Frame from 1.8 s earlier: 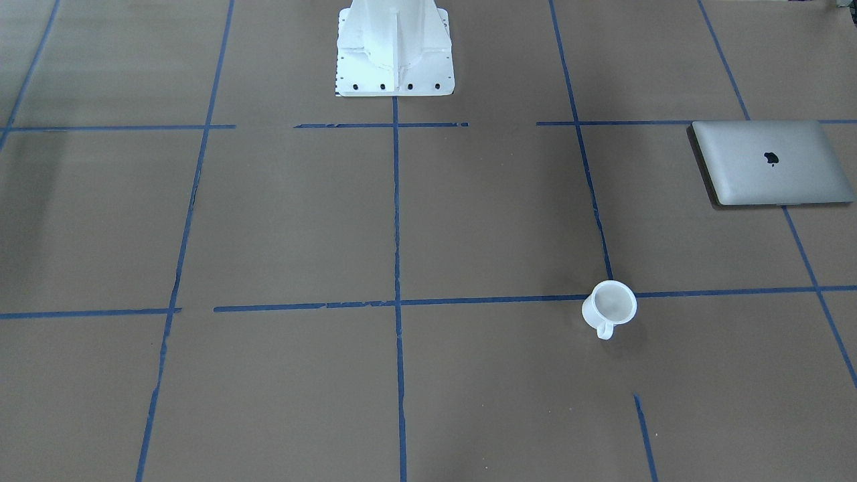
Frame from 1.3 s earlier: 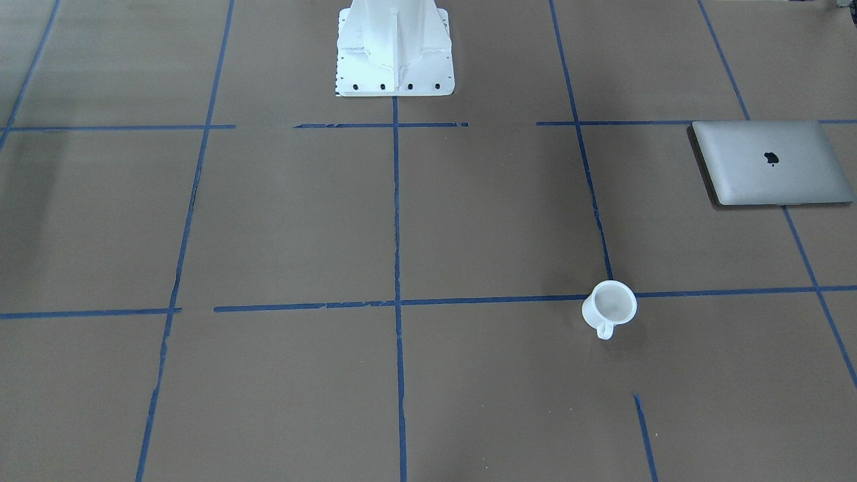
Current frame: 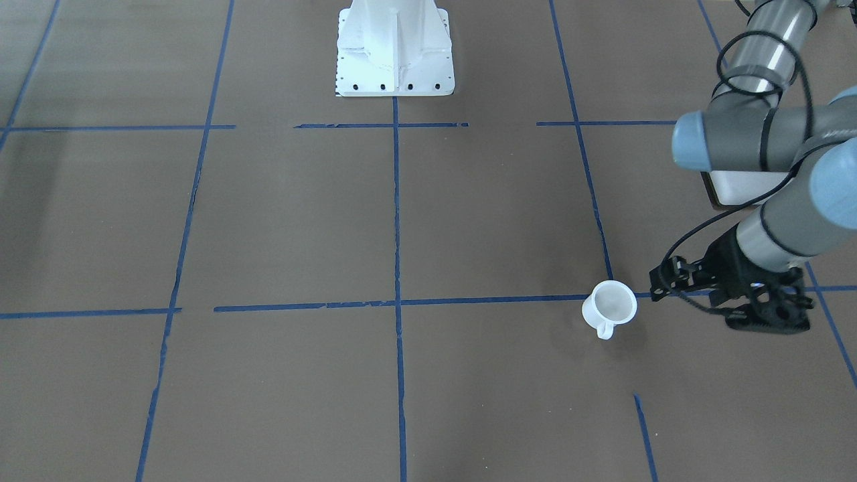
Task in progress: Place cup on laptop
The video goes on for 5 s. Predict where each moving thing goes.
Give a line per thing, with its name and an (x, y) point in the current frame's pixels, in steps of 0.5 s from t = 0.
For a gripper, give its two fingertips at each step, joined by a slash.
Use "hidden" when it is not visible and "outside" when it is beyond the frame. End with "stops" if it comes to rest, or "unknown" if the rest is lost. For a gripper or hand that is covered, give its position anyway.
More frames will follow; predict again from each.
white cup: (609, 308) (609, 308) (609, 308) (658, 279) (721, 242) (772, 208) (784, 181) (796, 155) (799, 150) (795, 151) (789, 154)
robot's left gripper: (712, 299)/(657, 293) (644, 345)/(594, 344) (612, 341)/(579, 339) (621, 352)/(612, 351) (686, 305)/(678, 305) (789, 234)/(781, 234) (790, 194)/(782, 194) (799, 180)/(792, 180) (804, 182)/(796, 182) (799, 180)/(791, 181) (790, 178)/(779, 178)

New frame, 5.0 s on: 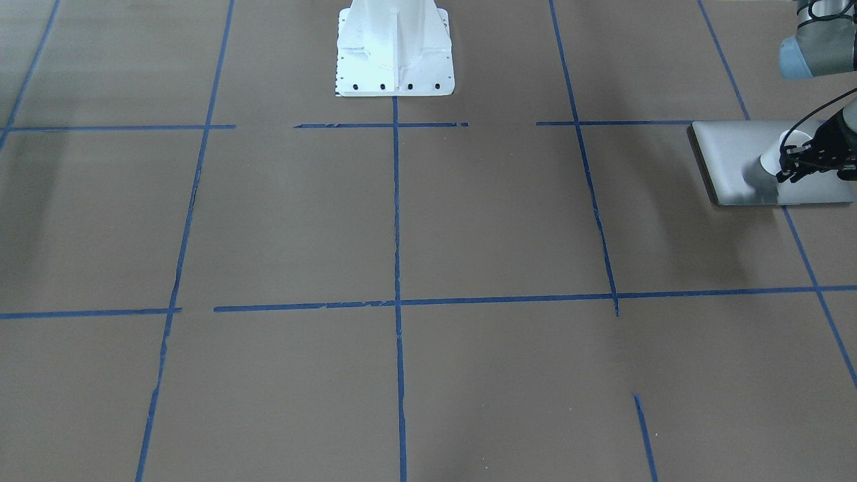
robot's left gripper: (790, 178)/(778, 178) (798, 177)/(766, 174) outside/(837, 155) outside outside outside outside outside outside outside outside

